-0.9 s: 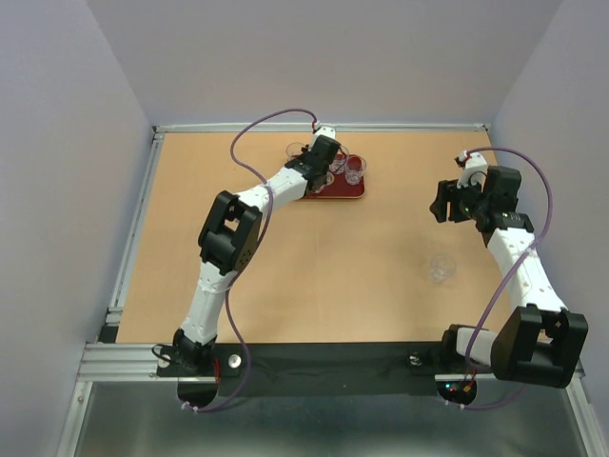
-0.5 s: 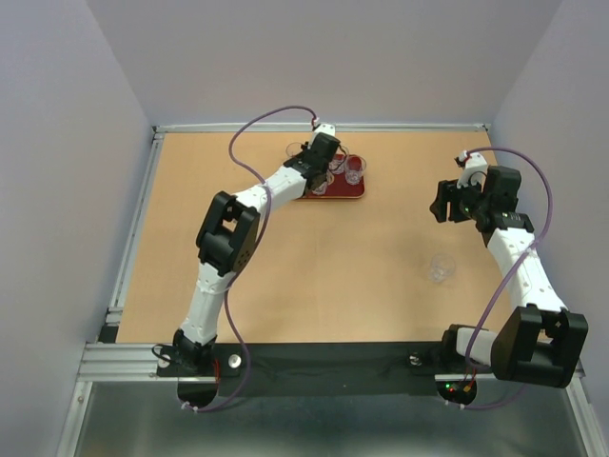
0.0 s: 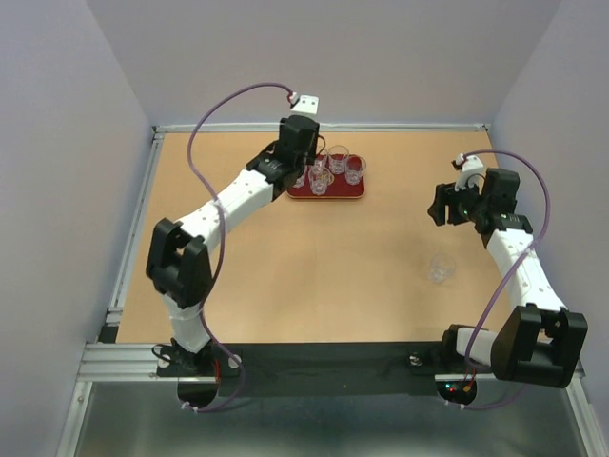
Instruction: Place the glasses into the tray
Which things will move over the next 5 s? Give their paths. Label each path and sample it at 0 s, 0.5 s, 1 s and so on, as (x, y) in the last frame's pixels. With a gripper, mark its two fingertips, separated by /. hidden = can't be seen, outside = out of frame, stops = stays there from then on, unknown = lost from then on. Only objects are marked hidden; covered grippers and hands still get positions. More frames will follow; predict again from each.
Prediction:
small clear glass: (442, 268) (442, 268) (442, 268) (442, 268) (437, 267) (415, 228) (363, 193) (343, 178) (339, 179) stops
robot's left gripper: (294, 145)/(308, 147) (236, 181)/(268, 188) (229, 200)/(260, 207) (230, 200)/(261, 207) (230, 200)/(261, 207) (228, 200)/(259, 207) (222, 200)/(254, 205) stops
robot's right gripper: (429, 210)/(448, 204) (433, 223)/(453, 214) (440, 255)/(460, 245) (444, 266)/(456, 259) (447, 265)/(447, 265) (423, 222)/(424, 221) (365, 183)/(365, 183) (351, 170)/(351, 170) (346, 173)/(347, 172) (342, 176)/(348, 171) (342, 161)/(361, 148)

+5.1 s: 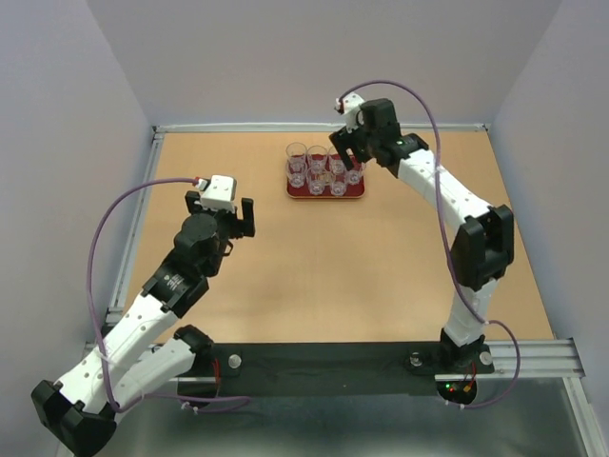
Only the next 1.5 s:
robot's left gripper: (215, 198)/(249, 203) (182, 194)/(218, 190) (163, 200)/(199, 190) (165, 201)/(201, 192)
robot's right gripper: (345, 156)/(369, 140) (434, 173)/(470, 165) (482, 204)/(519, 217) (494, 204)/(529, 222)

